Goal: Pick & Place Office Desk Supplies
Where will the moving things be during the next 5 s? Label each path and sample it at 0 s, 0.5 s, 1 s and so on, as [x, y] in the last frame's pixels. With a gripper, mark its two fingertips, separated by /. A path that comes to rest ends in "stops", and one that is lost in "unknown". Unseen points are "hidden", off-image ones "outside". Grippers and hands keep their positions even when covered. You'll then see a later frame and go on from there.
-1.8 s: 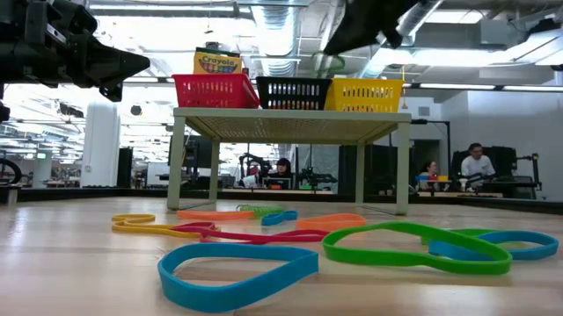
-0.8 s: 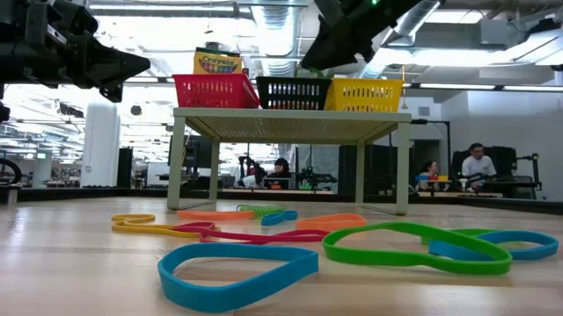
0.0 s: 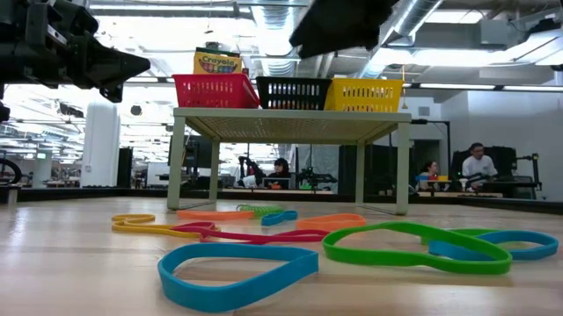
orange rubber band: [331, 223] [331, 223] [331, 223] [333, 222] [345, 184] [349, 123] [330, 100] [311, 77] hidden hidden hidden
robot's right gripper: [290, 49]/[299, 60] [366, 213]/[363, 206] [356, 228]/[355, 221] [357, 228]/[357, 225] [372, 224]/[372, 224] [350, 62]/[350, 62] [329, 47]/[329, 47] [310, 77]/[311, 77] [305, 73]/[313, 77] [295, 42]/[305, 55] [238, 94]/[255, 106]

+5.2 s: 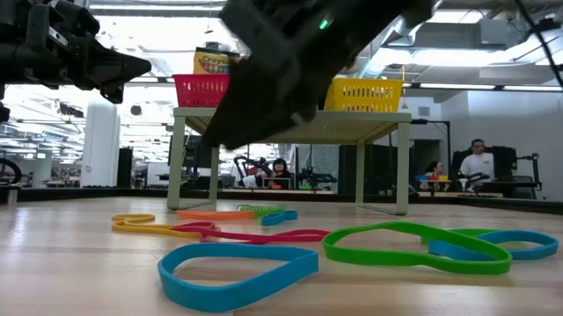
green spiral hair tie: [260, 211] [260, 211] [260, 211] [260, 211] [260, 211] [263, 209] [248, 172] [260, 95] [295, 18] hidden hidden
robot's right gripper: [206, 146]/[225, 149] [203, 222]/[218, 216] [215, 219]/[216, 219] [205, 119]/[206, 119] [243, 189]/[257, 185] [263, 219]/[271, 212] [265, 209]/[265, 209] [251, 54]/[251, 55] [325, 31]/[326, 31] [345, 76]/[347, 76] [339, 71]/[345, 71]

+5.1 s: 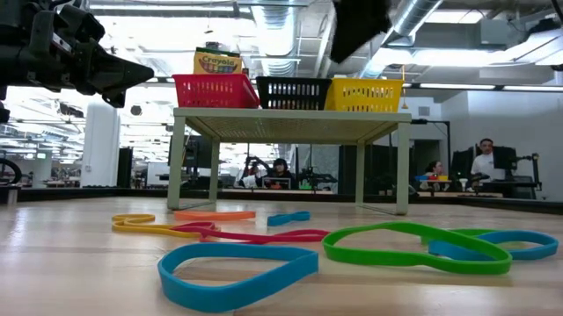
small blue rubber band: [289, 218] [289, 218] [289, 218] [289, 218] [289, 218] [289, 218] [290, 217] [295, 216] [292, 154] [286, 76] [282, 14]
robot's left gripper: [154, 75]/[154, 74] [154, 75]/[154, 75] [154, 75]/[154, 75] [154, 75]/[154, 75] [155, 78]/[155, 78] [155, 80]/[155, 80] [155, 80]/[155, 80] [155, 80]/[155, 80] [155, 80]/[155, 80] [156, 81]/[155, 81] [157, 87]/[157, 86]
robot's right gripper: [330, 61]/[336, 64] [328, 141]/[319, 137] [305, 180]/[290, 172] [280, 177]/[258, 168] [288, 202]/[256, 187] [290, 202]/[256, 190] [309, 244]/[273, 231] [300, 241]/[296, 240] [275, 209]/[275, 209] [277, 77]/[277, 77] [281, 20]/[281, 20]

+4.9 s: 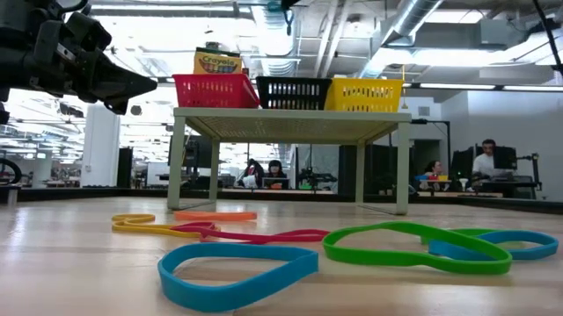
robot's left gripper: [157, 87]/[157, 86] [158, 85]/[157, 84] [158, 86]/[158, 86] [158, 86]/[158, 86] [154, 72]/[153, 72] [149, 52]/[148, 52] [149, 53]/[149, 53] [150, 77]/[149, 76] stops
robot's right gripper: [283, 10]/[283, 10] [292, 65]/[292, 65] [302, 78]/[301, 78] [303, 75]/[301, 77] [302, 66]/[298, 68] [300, 55]/[295, 58] [296, 27]/[291, 35] [262, 5]/[260, 18] [259, 83]/[266, 98] [235, 195]/[243, 192] [239, 211]/[246, 206]

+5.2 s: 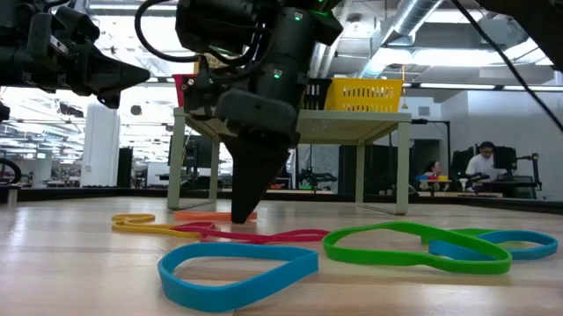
orange rubber band: [215, 215] [216, 215] [221, 215] [262, 106] [287, 40] hidden hidden hidden hidden hidden hidden
robot's right gripper: [239, 234]/[245, 226] [248, 247]/[249, 245] [246, 228]/[246, 228] [286, 40]/[286, 40] [304, 69]/[304, 69] [310, 85]/[313, 84] [306, 84]/[310, 86] [285, 73]/[289, 76] [290, 74]/[293, 78] [233, 62]/[240, 74] [296, 186]/[285, 185]

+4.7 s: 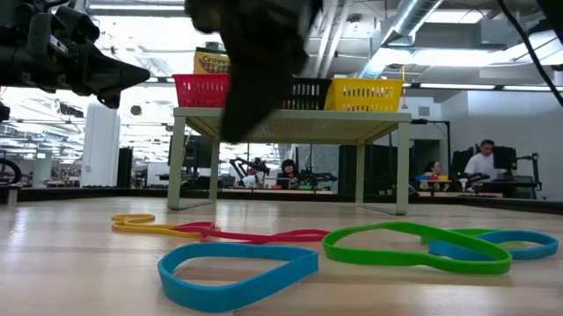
red rubber band: [251, 233] [251, 233] [251, 233] [250, 234] [249, 229] [265, 160] [295, 50] hidden hidden hidden hidden
robot's right gripper: [222, 137]/[230, 142] [277, 183]/[260, 182] [272, 220]/[254, 217] [294, 254]/[273, 246] [288, 266]/[284, 262] [287, 203]/[287, 203] [280, 18]/[280, 18] [293, 57]/[293, 57] [290, 89]/[290, 89] [285, 87]/[289, 89] [287, 68]/[295, 73]

